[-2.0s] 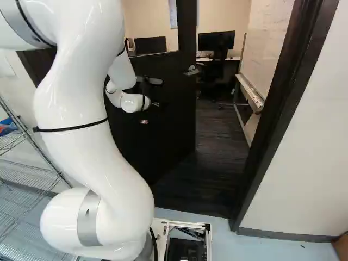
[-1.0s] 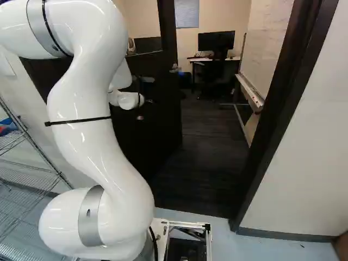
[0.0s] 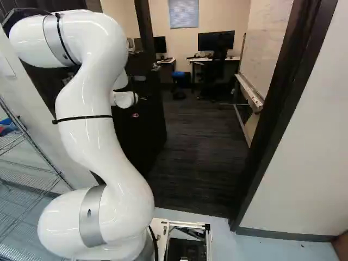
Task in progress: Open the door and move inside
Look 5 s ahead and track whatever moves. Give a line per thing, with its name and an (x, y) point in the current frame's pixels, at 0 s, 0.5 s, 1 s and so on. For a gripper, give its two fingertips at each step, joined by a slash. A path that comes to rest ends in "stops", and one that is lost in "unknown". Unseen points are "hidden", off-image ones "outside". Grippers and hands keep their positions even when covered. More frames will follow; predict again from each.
dark wooden door with window: (129, 82) (123, 81) (119, 80) stops
black two-finger gripper: (149, 96)/(134, 91) (145, 95)/(131, 90) (142, 95)/(128, 90) (143, 95)/(129, 90) (146, 96)/(131, 91) (150, 97)/(133, 92) (153, 98)/(136, 94) (157, 100)/(138, 96) (161, 103)/(141, 98) (166, 105)/(144, 100) (170, 108)/(148, 102)

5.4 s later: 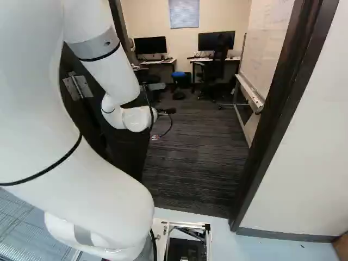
dark wooden door with window: (116, 80) (116, 80) (116, 80) (116, 80) (116, 80) (115, 81) (113, 83) (105, 87) (97, 92) (85, 99) (72, 109)
black two-finger gripper: (173, 109)/(151, 104) (174, 113)/(150, 107) (174, 118)/(149, 111) (174, 122)/(148, 116) stops

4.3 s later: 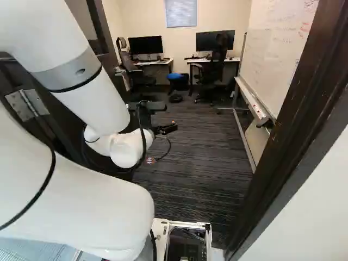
dark wooden door with window: (91, 96) (77, 105) (66, 115) (56, 125) (48, 136) (39, 147) (31, 159) (21, 171) (11, 185) (6, 195) (4, 205)

